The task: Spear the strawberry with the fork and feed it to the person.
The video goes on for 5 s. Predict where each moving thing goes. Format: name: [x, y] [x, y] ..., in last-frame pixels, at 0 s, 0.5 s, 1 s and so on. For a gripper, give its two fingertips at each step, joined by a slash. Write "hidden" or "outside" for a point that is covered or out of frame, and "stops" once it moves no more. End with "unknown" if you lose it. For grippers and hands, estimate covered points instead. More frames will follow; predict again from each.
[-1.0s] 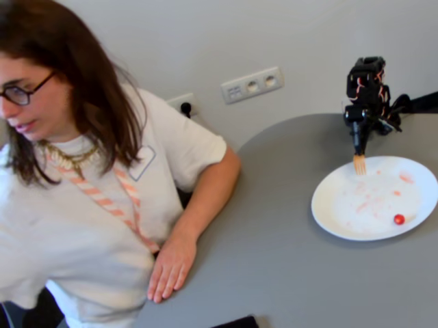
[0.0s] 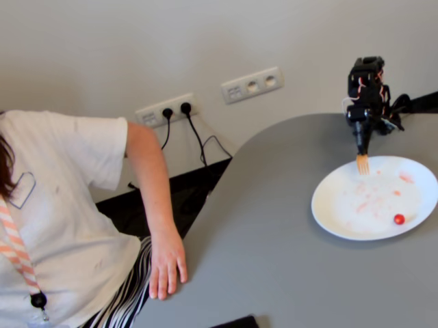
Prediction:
small red strawberry: [399, 219] [399, 219] [399, 219] [399, 219] [399, 219] [398, 220] [397, 207] [393, 188] [333, 153] [258, 114] [184, 75]
small wooden fork: [361, 156] [359, 147] [356, 138] [378, 165] [395, 189] [393, 201] [393, 194] [390, 174] [335, 140] [268, 103] [200, 65]
white plate: [375, 198] [375, 198] [375, 198] [375, 198] [375, 198] [375, 198] [371, 189] stops
black robot gripper: [361, 156]/[363, 153] [358, 145]/[360, 143] [355, 135]/[357, 133] [377, 162]/[378, 159] [395, 186]/[395, 183] [393, 199]/[393, 195] [393, 194]/[393, 190] [389, 173]/[390, 170] [333, 139]/[334, 138] [265, 101]/[265, 104] [196, 64]/[196, 70]

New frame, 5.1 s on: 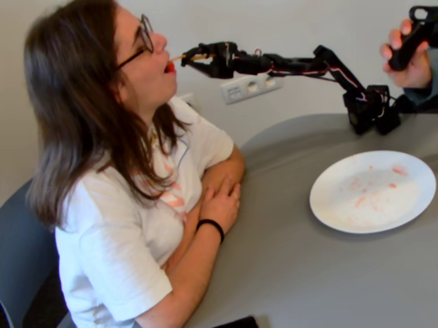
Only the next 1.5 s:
small wooden fork: [187, 57] [195, 40] [311, 6] [365, 50]
black robot gripper: [183, 56]/[183, 64] [193, 38]/[194, 46] [311, 2]/[314, 10] [363, 45]/[364, 51]

